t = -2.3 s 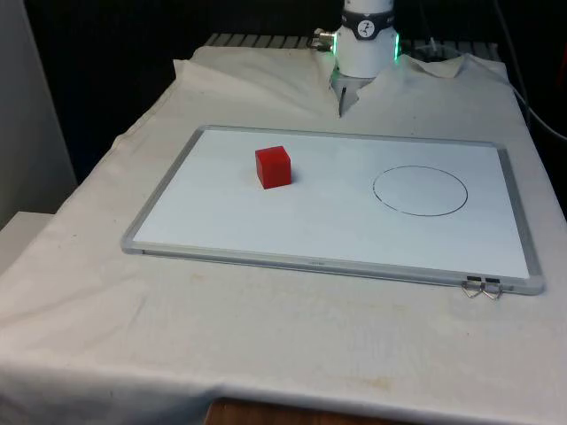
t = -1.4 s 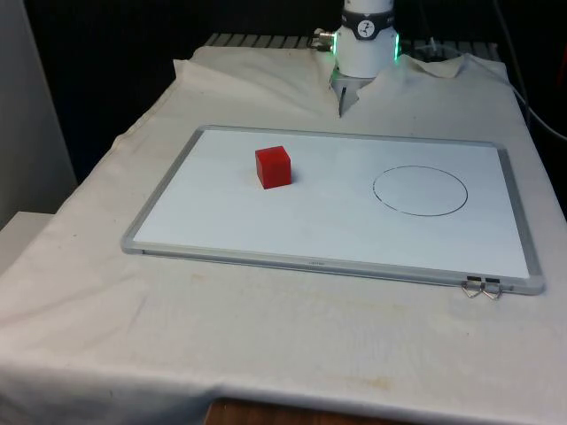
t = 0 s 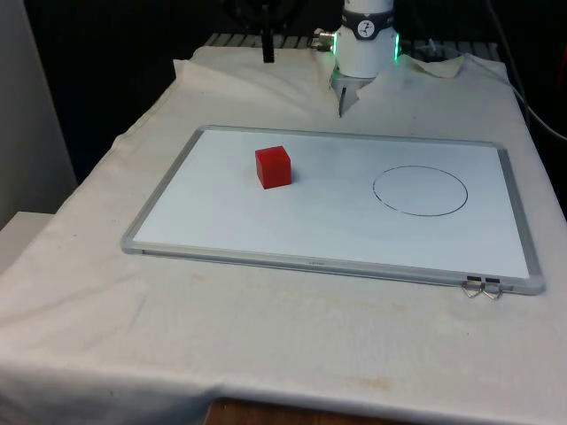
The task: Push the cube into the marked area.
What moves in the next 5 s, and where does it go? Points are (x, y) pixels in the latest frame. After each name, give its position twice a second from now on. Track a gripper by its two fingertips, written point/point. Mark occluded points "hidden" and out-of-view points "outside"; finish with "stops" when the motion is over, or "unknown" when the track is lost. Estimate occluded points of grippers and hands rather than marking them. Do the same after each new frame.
red cube: (273, 167) (273, 167) (273, 167) (274, 167) (278, 166) (281, 165) (281, 165) (281, 165) (281, 165) (285, 167) (298, 174)
robot gripper: (266, 62)/(271, 62) (240, 95)/(245, 95) (228, 125)/(234, 125) (238, 151)/(244, 150) (256, 171)/(262, 170) (245, 175)/(250, 175) (223, 174)/(229, 174) (227, 161)/(232, 160) (247, 158)/(253, 157) (261, 160)/(266, 159) (275, 165)/(281, 164)

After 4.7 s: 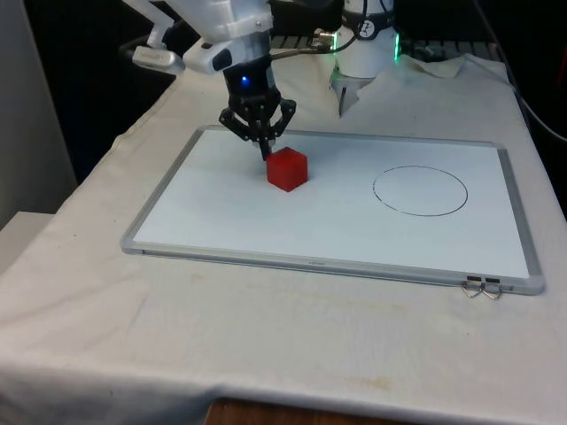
red cube: (287, 169) (305, 177) (322, 184) (343, 190) (366, 192) (375, 191) (408, 194) (431, 193) stops
robot gripper: (265, 160)/(270, 159) (282, 169)/(287, 168) (299, 177)/(305, 176) (320, 187)/(325, 186) (343, 190)/(348, 189) (353, 190)/(358, 189) (387, 195)/(392, 193) (410, 194)/(415, 192) (425, 198)/(430, 197) (440, 203)/(445, 201) (453, 200)/(459, 198)

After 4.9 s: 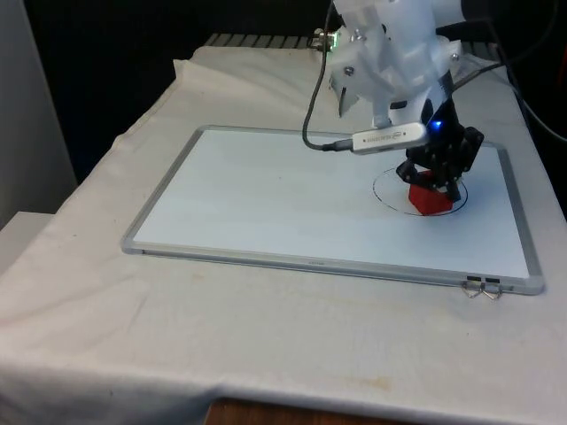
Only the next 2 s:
robot gripper: (453, 201)/(458, 199) (456, 197)/(461, 195) (461, 190)/(466, 188) (469, 175)/(474, 173) (472, 159)/(478, 157)

